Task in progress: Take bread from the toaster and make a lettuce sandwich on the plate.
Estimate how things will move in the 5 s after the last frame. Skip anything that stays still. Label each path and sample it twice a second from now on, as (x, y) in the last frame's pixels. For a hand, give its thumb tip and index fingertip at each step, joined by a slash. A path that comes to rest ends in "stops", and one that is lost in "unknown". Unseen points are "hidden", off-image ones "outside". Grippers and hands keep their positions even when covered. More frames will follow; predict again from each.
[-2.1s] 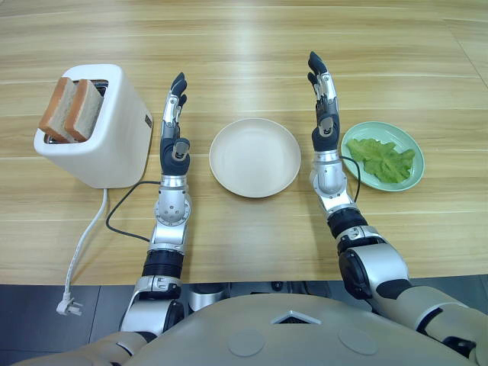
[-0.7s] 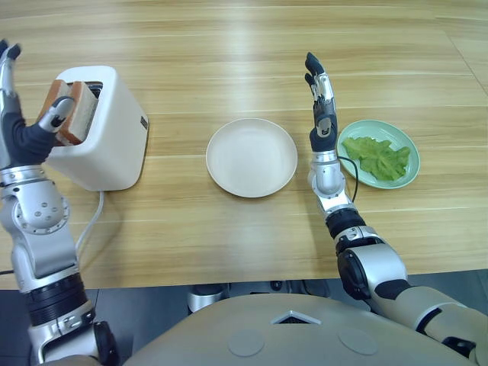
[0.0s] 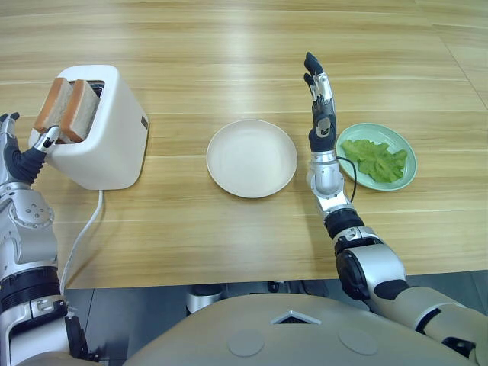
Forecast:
white bread slice: (64, 116) (64, 116) (64, 116) (63, 113) (54, 96) (78, 53) (128, 42) (250, 140) (258, 162) stops
left robot hand: (57, 128)/(16, 114) (63, 121)/(23, 107) (68, 121)/(38, 110) (62, 119)/(39, 107) (50, 103)/(29, 91) (65, 49)/(40, 40) (109, 30)/(87, 22) (240, 130)/(238, 113) (251, 149)/(251, 134) (249, 146)/(250, 132) (247, 134)/(249, 109)
right robot hand: (323, 121)/(308, 53) (323, 121)/(308, 53) (323, 121)/(308, 54) (322, 122)/(306, 54) (319, 123)/(303, 55) (319, 118)/(303, 51) (322, 110)/(307, 45) (336, 98)/(323, 35) (329, 98)/(316, 37) (326, 99)/(312, 38) (324, 100)/(310, 38)

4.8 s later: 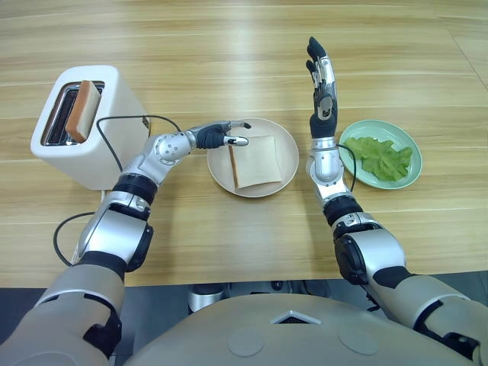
green lettuce leaf: (379, 159) (379, 159) (379, 159) (379, 159) (379, 159) (379, 159) (379, 155) (380, 147) (378, 126) (353, 120) (292, 138)
left robot hand: (247, 142)/(250, 127) (246, 122)/(249, 83) (185, 101)/(197, 54) (163, 95)/(179, 46) (168, 99)/(184, 52) (173, 102)/(188, 58) (176, 105)/(191, 62) (176, 104)/(190, 62) (174, 102)/(188, 60) (173, 102)/(186, 61) (174, 103)/(185, 64)
right robot hand: (325, 100)/(311, 38) (322, 101)/(307, 39) (379, 106)/(389, 45) (391, 122)/(410, 70) (373, 145)/(391, 107) (359, 163)/(374, 136) (368, 156)/(380, 140) (377, 150)/(379, 135) (376, 130)/(377, 113) (352, 125)/(350, 107) (292, 141)/(284, 127)

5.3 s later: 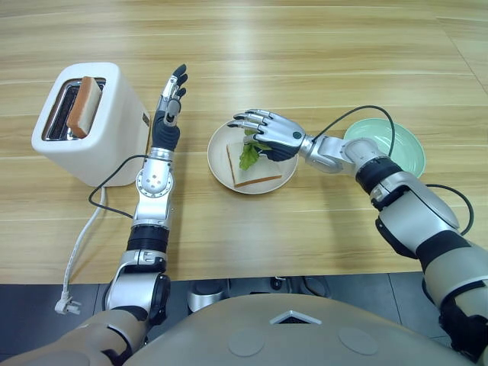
white bread slice: (88, 116) (88, 116) (88, 116) (88, 116) (88, 116) (88, 116) (88, 116) (89, 114) (90, 113) (82, 99) (56, 58)
green lettuce leaf: (255, 149) (253, 154) stops
left robot hand: (175, 104)/(185, 66) (176, 103)/(186, 65) (176, 104)/(186, 66) (175, 103)/(185, 66) (166, 104)/(171, 67) (139, 112)/(123, 81) (112, 120)/(76, 95) (101, 119)/(67, 104) (95, 116)/(74, 107) (77, 97)/(59, 88) (37, 44)/(20, 34)
right robot hand: (255, 151)/(245, 140) (254, 155)/(242, 145) (250, 165)/(236, 151) (250, 180)/(227, 141) (259, 148)/(237, 97) (286, 124)/(272, 63) (314, 99)/(307, 28) (322, 92)/(318, 20) (319, 95)/(315, 25) (317, 96)/(313, 27) (314, 97)/(311, 30)

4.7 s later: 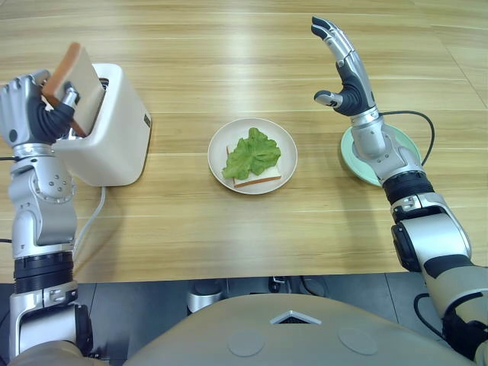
white bread slice: (77, 89) (43, 37) (203, 65) (223, 94) (243, 124) (257, 145) (262, 153) stops
left robot hand: (69, 85)/(49, 75) (16, 17)/(2, 6) (185, 48)/(175, 32) (207, 77)/(200, 65) (230, 106)/(225, 98) (246, 126)/(242, 120) (251, 133)/(248, 125) (251, 136)/(246, 127) (251, 139)/(244, 130) (249, 95)/(236, 57) (237, 61)/(217, 4)
right robot hand: (316, 97)/(312, 27) (313, 98)/(310, 31) (326, 95)/(324, 29) (308, 129)/(296, 73) (290, 163)/(268, 118) (277, 185)/(249, 146) (271, 188)/(244, 152) (270, 185)/(244, 153) (268, 182)/(244, 155) (268, 184)/(245, 158) (276, 169)/(248, 140)

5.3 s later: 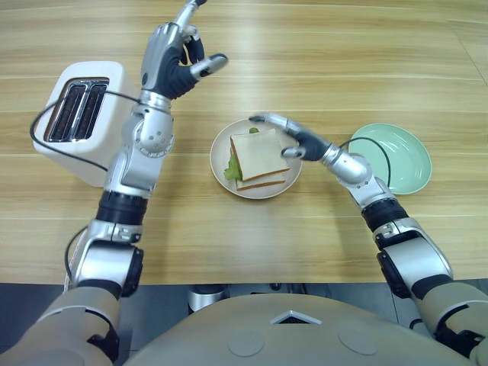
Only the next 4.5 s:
white bread slice: (254, 164) (254, 164) (254, 164) (254, 164) (253, 163) (251, 149) (248, 135) (247, 130) stops
white bread slice: (259, 156) (259, 156) (259, 156) (257, 154) (255, 152) (253, 138) (250, 125) (249, 120) stops
green lettuce leaf: (254, 156) (254, 156) (254, 156) (252, 155) (249, 154) (246, 140) (243, 126) (242, 120) stops
round beige plate: (253, 158) (253, 158) (253, 158) (252, 156) (252, 155) (249, 141) (246, 128) (245, 123) stops
left robot hand: (226, 58)/(204, 0) (196, 89)/(188, 70) (222, 181)/(225, 162) (227, 196)/(232, 180) (233, 211)/(239, 197) (224, 182)/(229, 167) (215, 153)/(218, 136) (202, 139)/(207, 109) (188, 134)/(194, 85) (179, 130)/(187, 71)
right robot hand: (283, 153)/(250, 119) (297, 128)/(287, 126) (289, 201)/(280, 194) (284, 205)/(275, 197) (279, 209)/(271, 201) (279, 190)/(273, 181) (280, 170)/(275, 160) (296, 149)/(285, 126) (323, 126)/(302, 84) (339, 112)/(312, 59)

